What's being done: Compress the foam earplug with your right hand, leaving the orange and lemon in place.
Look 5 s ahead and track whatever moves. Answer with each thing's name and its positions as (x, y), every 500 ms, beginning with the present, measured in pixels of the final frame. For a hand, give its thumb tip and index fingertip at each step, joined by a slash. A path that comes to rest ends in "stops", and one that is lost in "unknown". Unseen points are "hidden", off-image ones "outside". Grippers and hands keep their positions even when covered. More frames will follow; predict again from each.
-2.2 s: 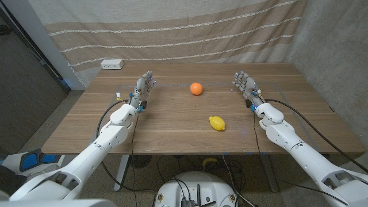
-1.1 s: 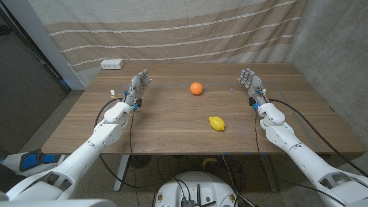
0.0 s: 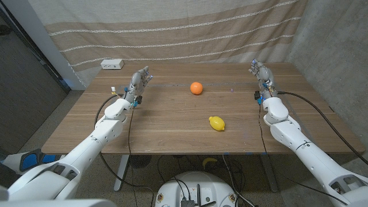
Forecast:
right robot hand: (252, 63)/(254, 60) (255, 60)/(256, 55) (257, 56)/(258, 51) (255, 54)/(257, 49) (251, 52)/(254, 47) (246, 50)/(251, 46) (242, 51)/(248, 46) (236, 54)/(245, 47) (232, 57)/(244, 49) (232, 60)/(245, 52) (232, 64)/(245, 56)

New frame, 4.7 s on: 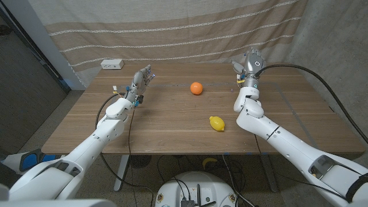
right robot hand: (232, 62)/(246, 53) (232, 65)/(245, 58) (232, 69)/(244, 62) (232, 72)/(243, 66) (231, 75)/(241, 69) (230, 77)/(240, 71) (229, 79)/(239, 73) (228, 81)/(238, 75) (228, 83)/(237, 77) (228, 85)/(237, 80) (228, 87)/(236, 82)

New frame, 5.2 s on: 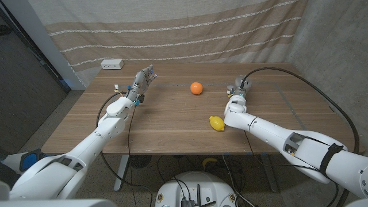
right robot hand: (228, 87)/(236, 83) (228, 89)/(235, 85) (228, 89)/(235, 86) (228, 90)/(234, 87) (229, 91)/(233, 88) (231, 91)/(233, 89) (231, 91)/(233, 89) (230, 90)/(234, 87) (231, 86)/(234, 83) (231, 83)/(235, 81) (233, 81)/(236, 78)

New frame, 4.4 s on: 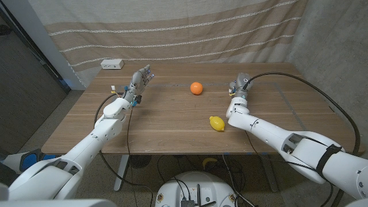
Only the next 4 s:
small pink foam earplug: hidden hidden hidden (233, 78) (232, 77) (231, 75) (230, 73) (229, 71) (228, 68)
right robot hand: (231, 84)/(235, 81) (232, 82)/(236, 79) (234, 79)/(237, 76) (234, 79)/(236, 76) (232, 78)/(234, 76) (231, 76)/(232, 74) (230, 74)/(231, 72) (229, 72)/(231, 69) (228, 69)/(230, 67)

